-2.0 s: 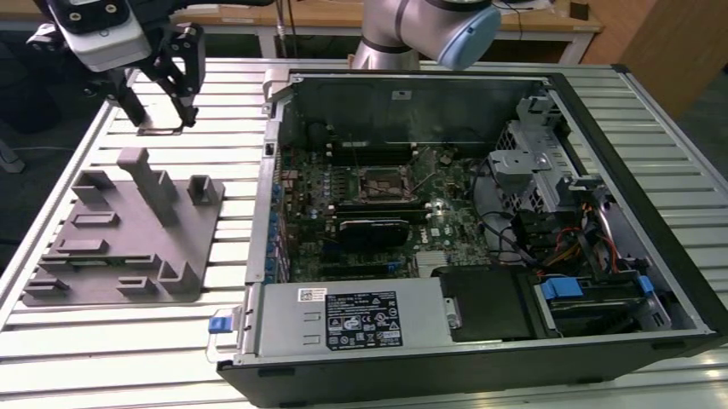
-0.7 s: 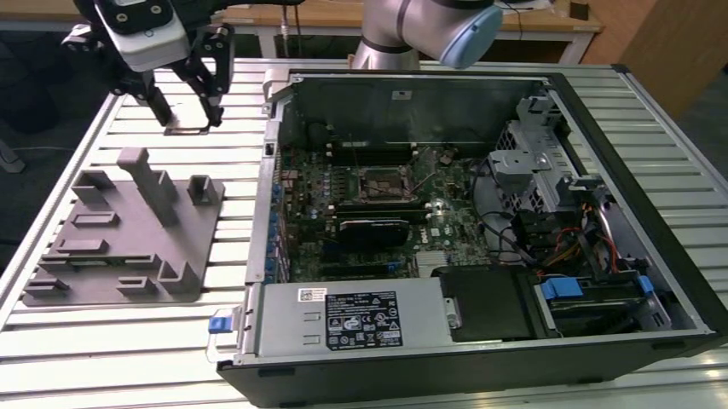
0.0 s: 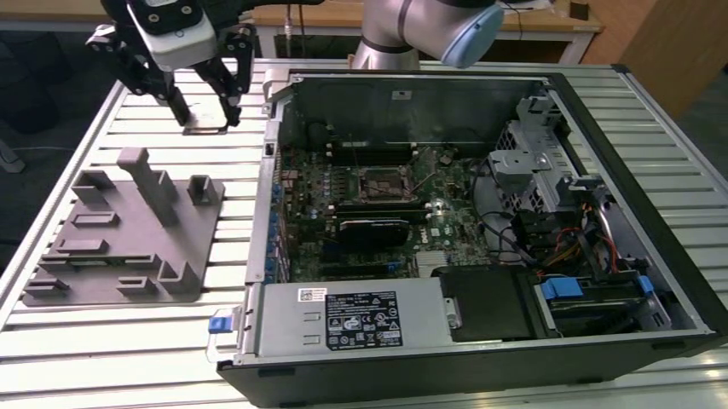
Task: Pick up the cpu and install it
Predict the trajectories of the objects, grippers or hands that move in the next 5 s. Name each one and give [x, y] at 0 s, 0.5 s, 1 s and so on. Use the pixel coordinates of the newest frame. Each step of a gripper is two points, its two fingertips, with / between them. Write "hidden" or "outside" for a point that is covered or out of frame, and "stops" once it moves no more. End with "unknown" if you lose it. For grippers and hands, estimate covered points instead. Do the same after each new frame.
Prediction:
cpu with white grip block: [206, 119] [216, 119] [229, 119] [242, 119] [256, 119] [269, 119] [282, 118] [295, 118] [309, 118] [322, 119] [332, 120]
gripper: [230, 120]/[188, 121] [241, 120]/[199, 121] [253, 120]/[211, 121] [264, 120]/[223, 120] [277, 120]/[235, 120] [289, 120]/[248, 120] [302, 120]/[261, 120] [315, 120]/[274, 120] [328, 120]/[287, 120] [342, 120]/[301, 120] [351, 121]/[311, 121]

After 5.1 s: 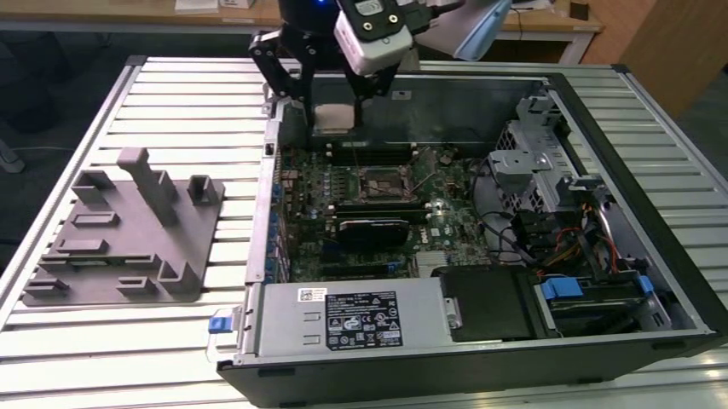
cpu with white grip block: [334, 120] [346, 124] [356, 128] [365, 134] [373, 139] [380, 144] [383, 147] [387, 148] stops
gripper: [353, 121]/[313, 122] [364, 125]/[324, 125] [374, 129]/[335, 130] [383, 134]/[344, 135] [390, 139]/[352, 139] [397, 144]/[359, 144] [401, 148]/[364, 147] [403, 149]/[367, 149] [405, 150]/[370, 150] stops

